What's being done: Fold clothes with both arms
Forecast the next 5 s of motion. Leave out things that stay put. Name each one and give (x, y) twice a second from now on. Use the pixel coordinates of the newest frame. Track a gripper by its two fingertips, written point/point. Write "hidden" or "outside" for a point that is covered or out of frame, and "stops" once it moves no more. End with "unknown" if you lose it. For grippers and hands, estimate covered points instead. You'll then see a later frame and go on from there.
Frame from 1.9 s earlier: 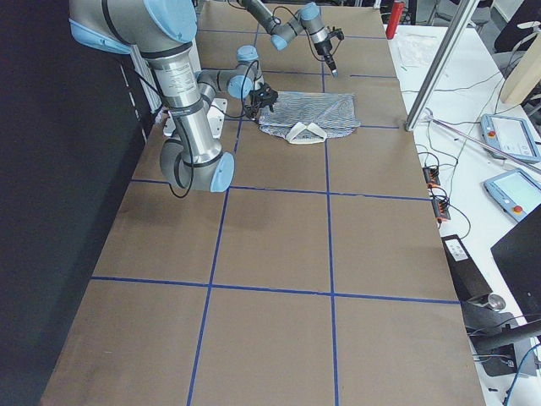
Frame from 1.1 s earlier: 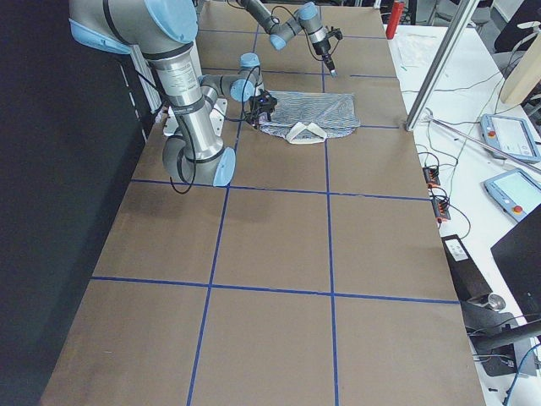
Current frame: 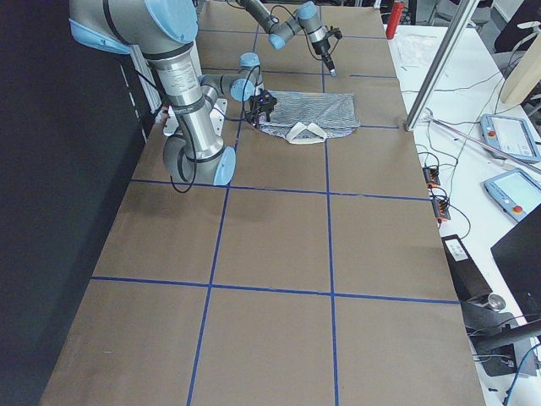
robot's left gripper: (333, 75)/(335, 77) (331, 74)/(333, 75) (331, 73)/(332, 75) (323, 78)/(324, 80) (280, 85)/(282, 87) (257, 92)/(259, 94) (254, 94)/(256, 96) (255, 95)/(257, 97) (255, 94)/(257, 97) (255, 96)/(255, 96) (255, 91)/(255, 91)
robot's right gripper: (268, 122)/(257, 129) (267, 124)/(258, 130) (263, 126)/(261, 127) (259, 123)/(259, 124) (257, 124)/(257, 124) (257, 123)/(256, 123) stops

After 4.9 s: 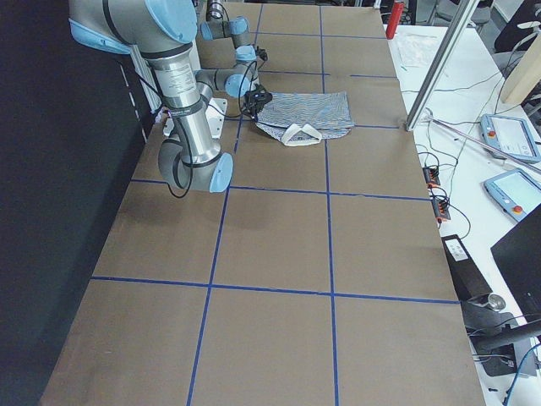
robot's left gripper: (255, 93)/(255, 93) (253, 81)/(253, 81) (259, 72)/(259, 72) (290, 70)/(290, 70) (305, 75)/(305, 75) (333, 82)/(333, 82) (340, 76)/(342, 79) (333, 60)/(332, 62) (331, 19)/(328, 22) outside outside
robot's right gripper: (256, 121)/(256, 121) (246, 115)/(246, 116) (255, 111)/(255, 111) (291, 105)/(291, 106) (312, 109)/(312, 109) (336, 118)/(333, 120) (352, 112)/(344, 123) (356, 135)/(350, 151) (353, 190)/(352, 211) (324, 247)/(326, 275) (302, 255)/(305, 284)

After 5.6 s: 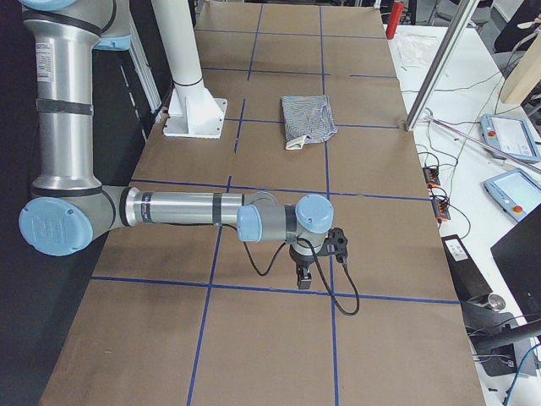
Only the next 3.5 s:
robot's right gripper: (298, 254)/(301, 283) (296, 256)/(299, 284) (292, 257)/(295, 286) (290, 260)/(294, 289) stops

